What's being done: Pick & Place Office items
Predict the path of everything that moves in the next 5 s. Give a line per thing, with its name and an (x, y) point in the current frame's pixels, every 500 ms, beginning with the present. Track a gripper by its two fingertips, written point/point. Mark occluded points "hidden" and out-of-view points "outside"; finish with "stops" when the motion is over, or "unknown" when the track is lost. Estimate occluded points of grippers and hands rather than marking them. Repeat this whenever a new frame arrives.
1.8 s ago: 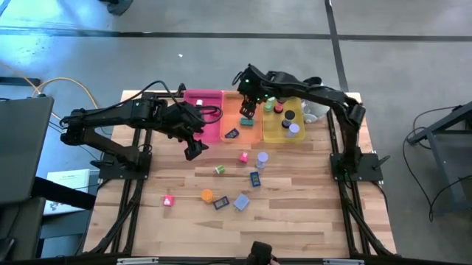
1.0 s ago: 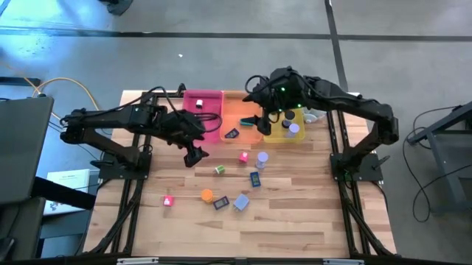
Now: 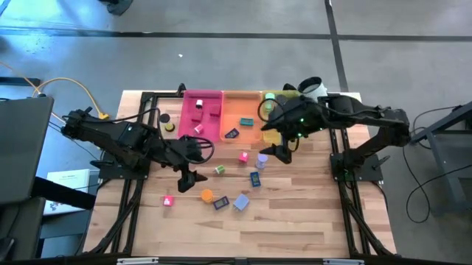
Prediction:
robot's left gripper: (205, 161)/(208, 178) (207, 159)/(210, 176) (210, 168)/(213, 185) (209, 172)/(211, 190) (211, 166)/(212, 184) (211, 166)/(212, 183) stops
robot's right gripper: (260, 151)/(262, 131) (264, 154)/(272, 136) (267, 157)/(277, 139) (269, 159)/(277, 142) (262, 159)/(272, 144) (258, 161)/(268, 147) (259, 167)/(268, 152) (259, 166)/(265, 156) (261, 162)/(265, 155) (268, 148)/(272, 141) (276, 124)/(281, 118)

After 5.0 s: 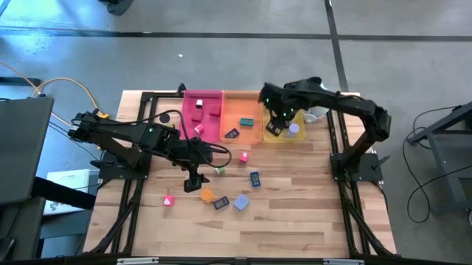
robot's left gripper: (209, 163)/(209, 181) (209, 160)/(209, 177) (205, 160)/(205, 177) (203, 159)/(203, 177) (202, 159)/(202, 176) (202, 158)/(203, 175) (203, 155)/(204, 172) (205, 151)/(206, 168) (207, 149)/(208, 166) (210, 138)/(213, 154) (215, 150)/(219, 166)
robot's right gripper: (276, 124)/(281, 118) (273, 114)/(279, 109) (269, 117)/(274, 112) (267, 117)/(272, 112) (268, 115)/(274, 110) (268, 115)/(273, 110) (266, 116)/(272, 111) (265, 116)/(276, 104) (263, 111)/(275, 99) (264, 127)/(273, 112) (263, 146)/(270, 127)

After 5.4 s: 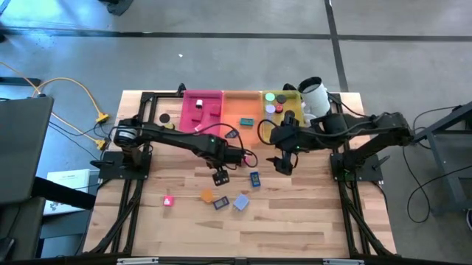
robot's left gripper: (216, 159)/(220, 173) (223, 160)/(230, 174) (218, 161)/(225, 174) (216, 163)/(222, 175) (217, 163)/(223, 175) (216, 164)/(223, 176) (217, 168)/(221, 176) (210, 168)/(212, 172) (198, 135)/(203, 139) (200, 120)/(205, 122) (203, 124)/(208, 127)

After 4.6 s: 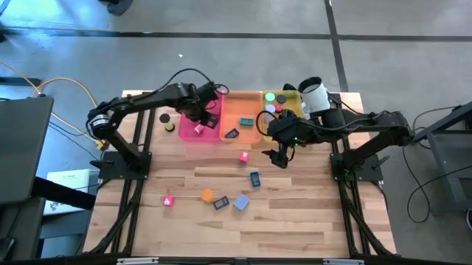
robot's left gripper: (201, 120)/(206, 122) (203, 125)/(208, 128) (204, 126)/(208, 129) (203, 126)/(207, 129) (202, 125)/(209, 129) (192, 126)/(197, 131) (198, 141)/(201, 148) (228, 143)/(233, 148) (232, 152)/(237, 156) (231, 152)/(240, 159) (237, 147)/(247, 153)
robot's right gripper: (263, 152)/(268, 131) (264, 152)/(269, 131) (264, 155)/(269, 135) (262, 156)/(267, 136) (260, 156)/(266, 136) (258, 155)/(264, 135) (258, 155)/(264, 136) (258, 156)/(264, 137) (260, 166)/(264, 146) stops

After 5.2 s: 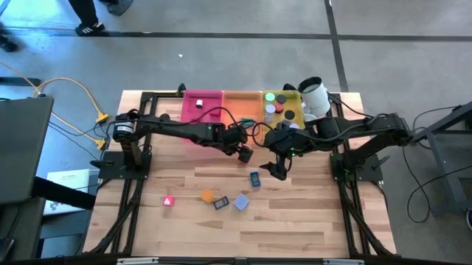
robot's left gripper: (237, 149)/(247, 155) (240, 154)/(250, 160) (237, 156)/(247, 162) (237, 158)/(245, 163) (237, 161)/(242, 164) (231, 166)/(236, 169) (220, 147)/(226, 150) (195, 120)/(202, 122) (200, 115)/(206, 117) (202, 109)/(208, 110) (202, 110)/(208, 111)
robot's right gripper: (261, 166)/(265, 146) (260, 168)/(264, 147) (260, 167)/(264, 147) (261, 167)/(265, 147) (261, 168)/(265, 147) (261, 168)/(265, 147) (261, 168)/(264, 147) (261, 166)/(264, 146) (260, 162)/(265, 142) (259, 159)/(265, 138) (258, 157)/(264, 137)

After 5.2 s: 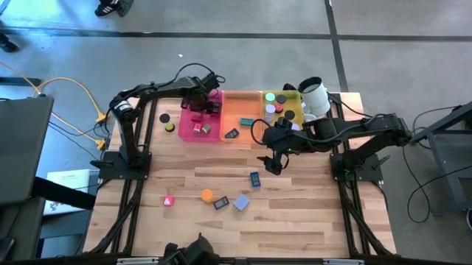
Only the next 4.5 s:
robot's left gripper: (203, 112)/(209, 113) (202, 111)/(209, 112) (201, 110)/(208, 111) (204, 112)/(211, 114) (198, 112)/(204, 115) (183, 127)/(187, 132) (182, 134)/(188, 146) (166, 128)/(178, 138) (163, 116)/(175, 125) (163, 110)/(171, 121)

